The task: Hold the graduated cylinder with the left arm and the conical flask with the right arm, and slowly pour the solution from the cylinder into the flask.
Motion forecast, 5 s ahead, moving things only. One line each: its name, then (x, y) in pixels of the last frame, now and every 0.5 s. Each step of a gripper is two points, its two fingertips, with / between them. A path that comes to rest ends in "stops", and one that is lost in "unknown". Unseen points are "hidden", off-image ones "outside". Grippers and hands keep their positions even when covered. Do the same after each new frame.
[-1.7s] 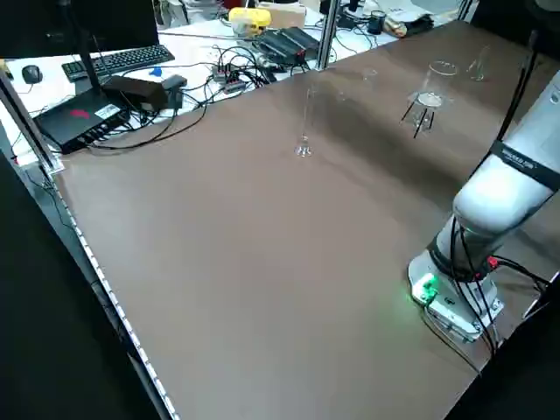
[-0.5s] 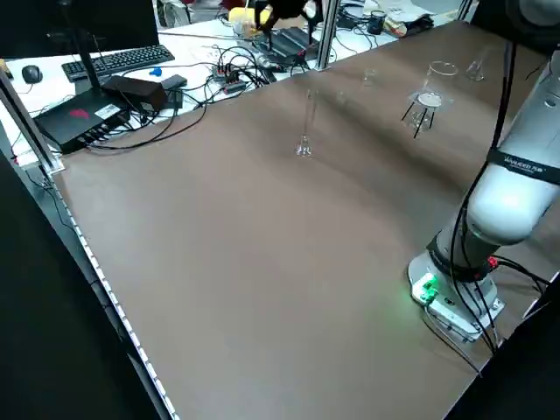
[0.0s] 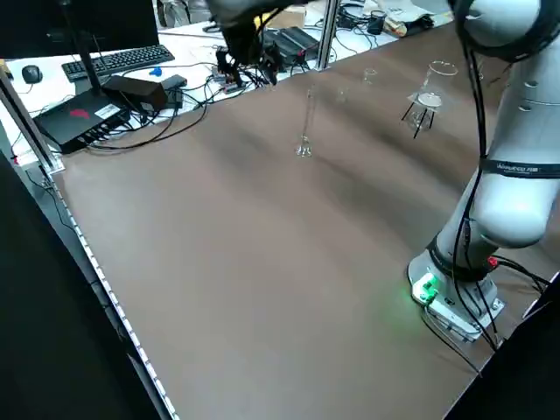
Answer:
glass graduated cylinder: (307, 123) (307, 123) (307, 123) (307, 123) (307, 123) (307, 123) (307, 123) (307, 123) (307, 122) (307, 118) (318, 95)
robot's left gripper: (272, 87)/(241, 87) (271, 103)/(248, 96) (270, 125)/(250, 113) (283, 137)/(265, 126) (301, 131)/(284, 119) (312, 128)/(297, 116) (316, 123)/(303, 110) (315, 121)/(306, 112) (313, 119)/(307, 114) (313, 117)/(307, 112) (318, 88)/(313, 83)
robot's right gripper: outside outside (511, 3)/(533, 2) (501, 21)/(521, 23) (497, 28)/(514, 31) (492, 36)/(508, 40) (488, 44)/(504, 48) (486, 46)/(500, 51) (484, 47)/(498, 51) (482, 49)/(495, 54) (482, 50)/(493, 55)

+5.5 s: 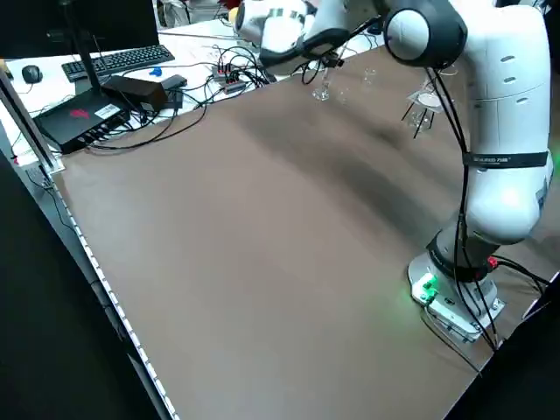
glass graduated cylinder: (332, 65) (355, 59) (378, 53) (394, 50) (399, 53) (402, 56) stops
glass conical flask: hidden hidden hidden (477, 66) (477, 66) (477, 64) (478, 59) (478, 43) (477, 24) (472, 17) (469, 14)
robot's left gripper: (342, 62)/(337, 56) (367, 53)/(362, 48) (389, 51)/(384, 48) (398, 55)/(392, 52) (402, 58)/(397, 54) (408, 60)/(403, 57) (410, 63)/(405, 59) stops
robot's right gripper: (483, 51)/(492, 54) (482, 49)/(490, 52) (481, 51)/(489, 55) (483, 49)/(491, 53) (482, 51)/(490, 55) (483, 51)/(490, 55) (483, 47)/(490, 51) (484, 28)/(491, 32) (479, 9)/(487, 12) outside outside

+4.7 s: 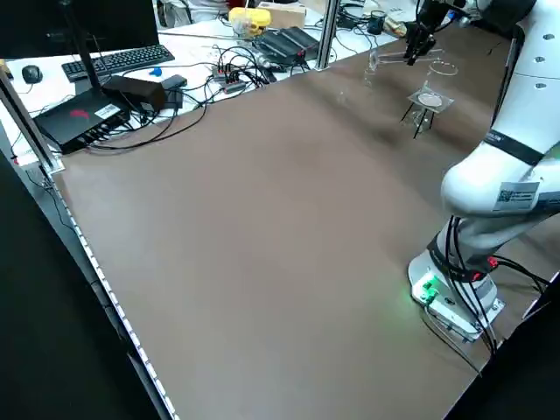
glass graduated cylinder: (406, 57) (406, 57) (406, 57) (406, 56) (406, 55) (406, 54) (407, 53) (408, 55) (407, 55) (396, 52) (386, 49)
robot's left gripper: (408, 65)/(404, 61) (409, 65)/(405, 60) (409, 65)/(405, 60) (410, 65)/(405, 60) (408, 64)/(404, 59) (409, 63)/(405, 59) (408, 63)/(405, 58) (408, 63)/(405, 58) (413, 67)/(409, 62) (416, 61)/(410, 58) (402, 47)/(397, 44)
robot's right gripper: outside outside outside outside outside outside outside outside outside (466, 0)/(475, 1) (468, 6)/(477, 8)

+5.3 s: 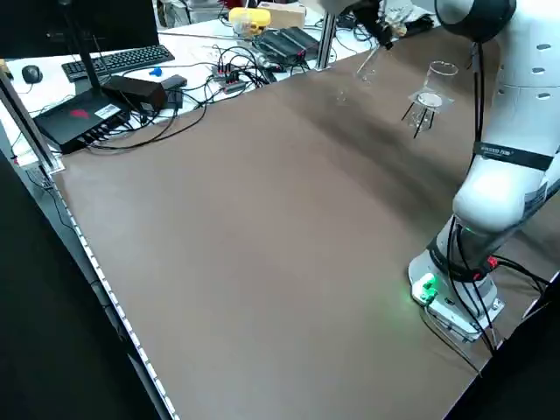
glass graduated cylinder: (381, 47) (353, 78) (334, 101) (328, 111) (323, 122) stops
robot's left gripper: (388, 47)/(382, 44) (357, 73)/(352, 69) (336, 103)/(331, 98) (329, 116)/(324, 111) (330, 118)/(325, 114) (330, 120)/(320, 111) (327, 120)/(313, 107) (304, 130)/(290, 115) (294, 98)/(279, 83) (317, 52)/(296, 44) (347, 33)/(319, 33)
robot's right gripper: (470, 11)/(479, 14) (464, 34)/(471, 39) (460, 46)/(468, 52) (453, 52)/(460, 59) (453, 55)/(460, 62) (453, 53)/(460, 60) (451, 52)/(457, 59) (441, 48)/(447, 54) (445, 31)/(453, 36) (444, 6)/(451, 10) outside

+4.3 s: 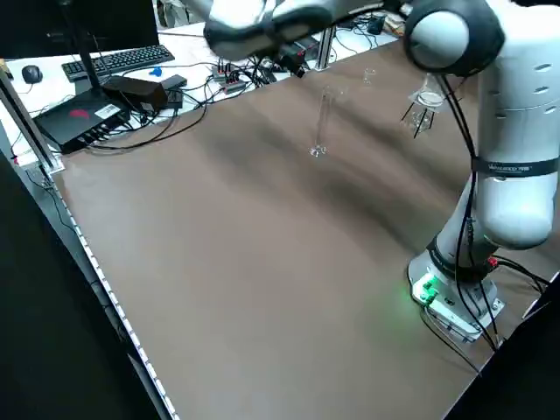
glass conical flask: hidden hidden hidden hidden (475, 49) (475, 56) (475, 62) (475, 67) stops
robot's left gripper: (302, 71)/(284, 59) (335, 39)/(311, 35) (357, 35)/(326, 37) (362, 34)/(332, 34) (367, 29)/(341, 29) (370, 23)/(345, 24) (364, 25)/(340, 26) (355, 21)/(333, 23) (356, 5)/(334, 10) stops
robot's right gripper: (446, 14)/(454, 19) outside/(450, 2) outside (474, 16)/(482, 18) (475, 40)/(482, 42) (476, 50)/(483, 53) (477, 53)/(484, 55) (475, 51)/(485, 54) (478, 49)/(492, 53) (486, 34)/(499, 38) (486, 11)/(501, 9)

